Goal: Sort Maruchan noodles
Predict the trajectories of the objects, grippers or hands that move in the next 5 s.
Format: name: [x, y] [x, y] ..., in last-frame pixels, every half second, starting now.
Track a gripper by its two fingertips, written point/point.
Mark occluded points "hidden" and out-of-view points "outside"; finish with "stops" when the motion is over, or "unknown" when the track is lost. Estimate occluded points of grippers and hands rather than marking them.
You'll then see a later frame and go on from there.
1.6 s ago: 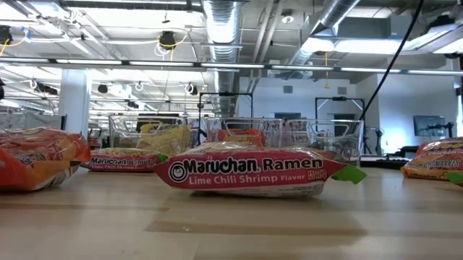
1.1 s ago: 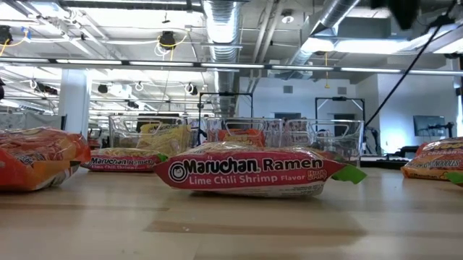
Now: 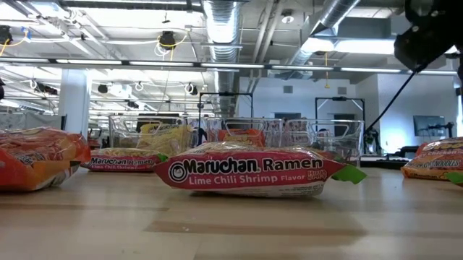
pink lime chili shrimp ramen packet: [459, 178] hidden hidden [454, 136] [386, 87] [332, 82] [309, 90] [309, 119] [310, 136] [313, 143] [313, 146]
robot's right gripper: outside outside outside outside [379, 66]/[379, 66] [317, 75]/[317, 75] [307, 82]/[307, 81] [304, 114]/[304, 114] [303, 131]/[303, 130] [305, 139]/[305, 138] [305, 143]/[306, 141]

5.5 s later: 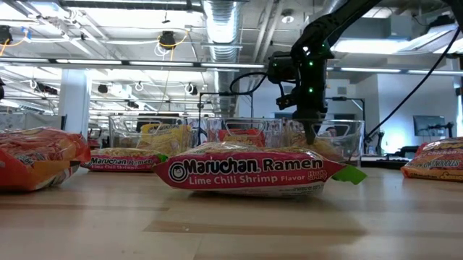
robot's right gripper: [308, 145]/[309, 143] [305, 138]/[306, 136] [302, 129]/[306, 126] [306, 125]/[310, 131] [313, 141]/[317, 145] [310, 157]/[315, 159] [301, 153]/[307, 154] [305, 152]/[310, 152] [304, 137]/[310, 138] [299, 102]/[305, 105] [303, 61]/[310, 66]

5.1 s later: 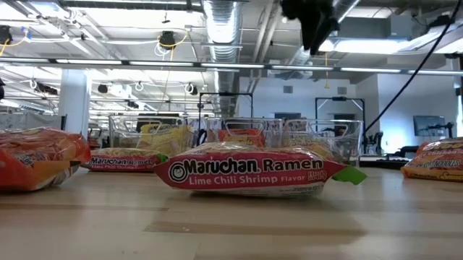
orange chicken ramen packet: [443, 160] [443, 160] [443, 160] [443, 160] [443, 160] [450, 152] [450, 153] [442, 143] [420, 104] [353, 78] [286, 60]
robot's right gripper: [306, 52]/[312, 57] [370, 46]/[382, 51] [419, 80]/[438, 80] [448, 115]/[460, 106] outside outside outside outside outside [362, 72]/[362, 72] [298, 71]/[298, 71]

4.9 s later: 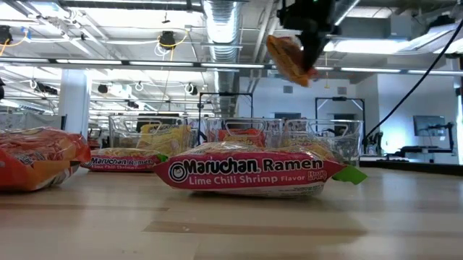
orange chicken ramen packet: [291, 61] [268, 56] [256, 79] [246, 109] [242, 130] [242, 137] [242, 139] [242, 141] [242, 143] [242, 143] [242, 147]
robot's right gripper: [308, 70]/[308, 70] [273, 67]/[273, 67] [257, 71]/[257, 71] [253, 107]/[253, 106] [257, 133]/[257, 132] [256, 142]/[256, 140] [254, 146]/[256, 141] [257, 147]/[261, 144] [249, 129]/[253, 128] [229, 126]/[233, 130] [233, 150]/[237, 152]

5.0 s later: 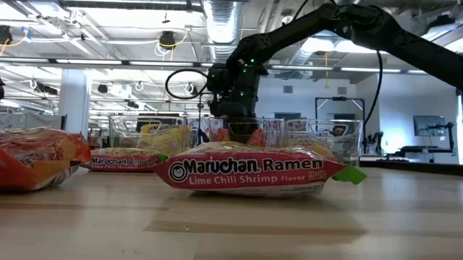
robot's left gripper: outside outside outside outside outside outside outside outside outside [43, 45]/[19, 29] [102, 92]/[88, 93]
robot's right gripper: [233, 150]/[237, 152] [228, 150]/[233, 150] [230, 135]/[235, 137] [241, 108]/[246, 111] [246, 62]/[252, 69] [248, 26]/[255, 37] outside/[263, 15] outside outside outside outside

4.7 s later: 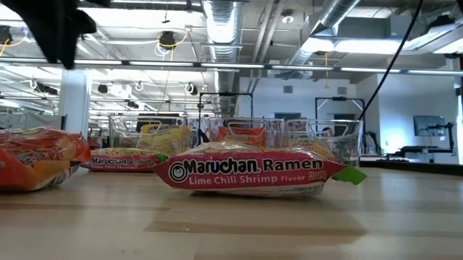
pink lime chili shrimp ramen packet: [123, 160] [123, 160] [123, 160] [123, 160] [124, 159] [123, 157] [119, 149] [114, 141] [148, 93] [184, 59] [197, 55]
robot's left gripper: [73, 68]/[57, 62] [108, 105]/[94, 108] [123, 110]/[113, 113] [125, 134]/[114, 141] [122, 158]/[111, 170] [117, 163]/[112, 168] [112, 153]/[112, 153] [112, 132]/[112, 132] [145, 86]/[145, 86] [178, 52]/[178, 52] [191, 48]/[191, 48]
robot's right gripper: outside outside outside outside outside outside outside outside outside outside outside/[257, 10]

